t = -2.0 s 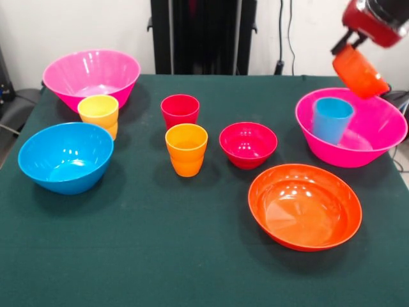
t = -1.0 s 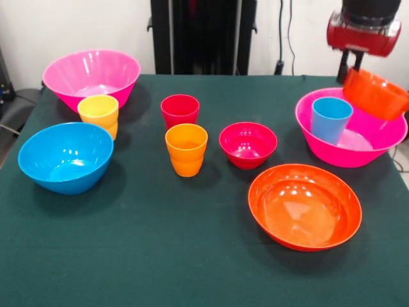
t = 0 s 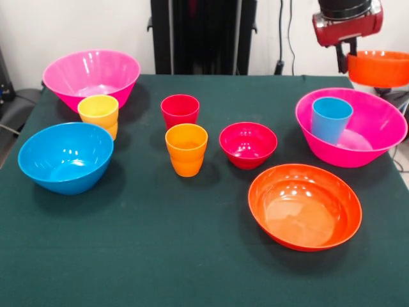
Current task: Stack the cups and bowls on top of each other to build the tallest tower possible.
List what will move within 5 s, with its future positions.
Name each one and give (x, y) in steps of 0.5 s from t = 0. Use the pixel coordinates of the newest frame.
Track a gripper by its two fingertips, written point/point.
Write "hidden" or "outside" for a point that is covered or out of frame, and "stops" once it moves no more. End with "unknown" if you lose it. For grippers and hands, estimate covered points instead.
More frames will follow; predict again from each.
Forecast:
small orange bowl: (382, 69) (391, 58) (368, 48) (342, 50) (348, 65) (360, 73) (354, 77) (354, 82) (351, 86) (347, 87) (321, 137)
gripper: (352, 71)/(352, 71) (368, 64)/(368, 64) (342, 52)/(342, 52) (309, 52)/(309, 52) (321, 69)/(321, 69) (331, 78)/(331, 78) (319, 81)/(319, 81) (328, 86)/(328, 86) (325, 90)/(325, 90) (317, 92)/(317, 92) (326, 89)/(306, 96)

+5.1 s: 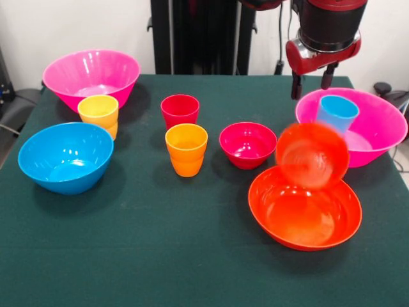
small orange bowl: (312, 156) (297, 205) stops
blue cup: (336, 119) (331, 120) (331, 120) (331, 120) (331, 120) (331, 120) (331, 120) (333, 121) (339, 120) (336, 97) (340, 91)
gripper: (325, 88)/(304, 96) (322, 89)/(300, 96) (326, 91)/(304, 99) (352, 94)/(332, 103) (352, 98)/(334, 107) (336, 106)/(320, 115) (330, 117)/(314, 126) (329, 124)/(323, 128) (329, 125)/(329, 125) (326, 97)/(326, 97) (326, 91)/(326, 91)

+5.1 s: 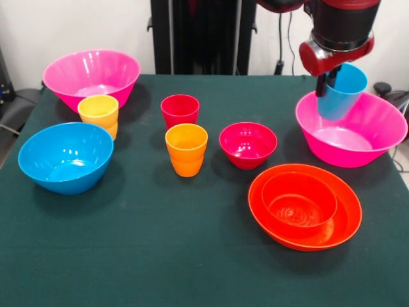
small orange bowl: (299, 203) (299, 203) (299, 203) (299, 203) (296, 196) (273, 194) (265, 199) (268, 202) stops
blue cup: (341, 91) (354, 100) (343, 97) (312, 112) (294, 141) (328, 149) (335, 123) (318, 96) (312, 88) (304, 93) (279, 102)
wide shallow orange bowl: (305, 207) (305, 207) (305, 207) (305, 207) (301, 198) (281, 199) (272, 201) stops
gripper: (331, 95)/(331, 95) (340, 100)/(340, 100) (330, 94)/(330, 94) (296, 106)/(296, 106) (285, 149)/(285, 149) (321, 161)/(321, 161) (317, 129)/(317, 129) (284, 96)/(284, 96) (290, 89)/(290, 89) (280, 95)/(280, 95) (241, 100)/(241, 100)

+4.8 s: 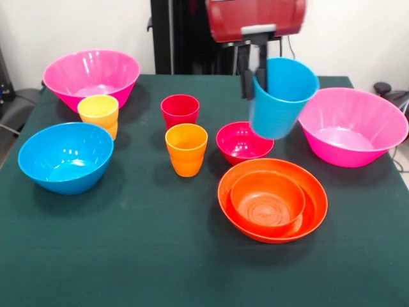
small orange bowl: (268, 202) (268, 202) (268, 202) (268, 202) (268, 202) (268, 202) (268, 202) (268, 202) (268, 202) (268, 197) (266, 193)
blue cup: (282, 98) (275, 108) (307, 110) (326, 111) (320, 114) (286, 124) (289, 137) (285, 146) (267, 154) (281, 158) (283, 162)
gripper: (261, 97)/(261, 97) (245, 105)/(245, 105) (292, 105)/(292, 105) (313, 105)/(313, 105) (311, 105)/(311, 105) (268, 116)/(268, 116) (270, 133)/(270, 133) (279, 143)/(279, 143) (249, 153)/(249, 153) (278, 158)/(278, 158) (271, 162)/(271, 162)

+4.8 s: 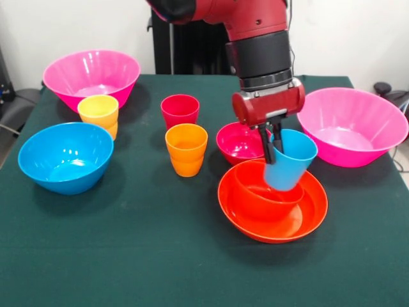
blue cup: (289, 159) (274, 167) (278, 169) (273, 177) (269, 183) stops
gripper: (279, 160)/(279, 160) (263, 167)/(263, 167) (267, 169)/(267, 169) (278, 166)/(254, 173) (276, 166)/(252, 173) (277, 138)/(248, 145) (243, 121)/(213, 127) (224, 106)/(197, 111) (231, 100)/(206, 106) (258, 105)/(236, 111) (280, 105)/(260, 112)

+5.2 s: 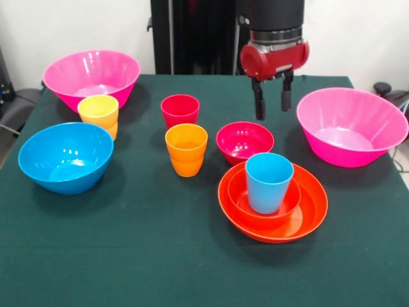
small red bowl: (245, 145) (245, 145) (245, 145) (245, 145) (245, 145) (243, 145) (236, 148) (219, 148) stops
orange cup: (187, 150) (187, 150) (187, 150) (187, 150) (187, 150) (187, 150) (187, 150) (170, 150) (173, 152) stops
gripper: (286, 109)/(267, 115) (287, 123)/(271, 130) (270, 132)/(253, 139) (259, 142)/(242, 148) (257, 144)/(240, 150) (245, 148)/(245, 148) (220, 149)/(220, 149) (221, 147)/(202, 152) (225, 148)/(205, 153) (229, 147)/(208, 152) (228, 147)/(207, 152)

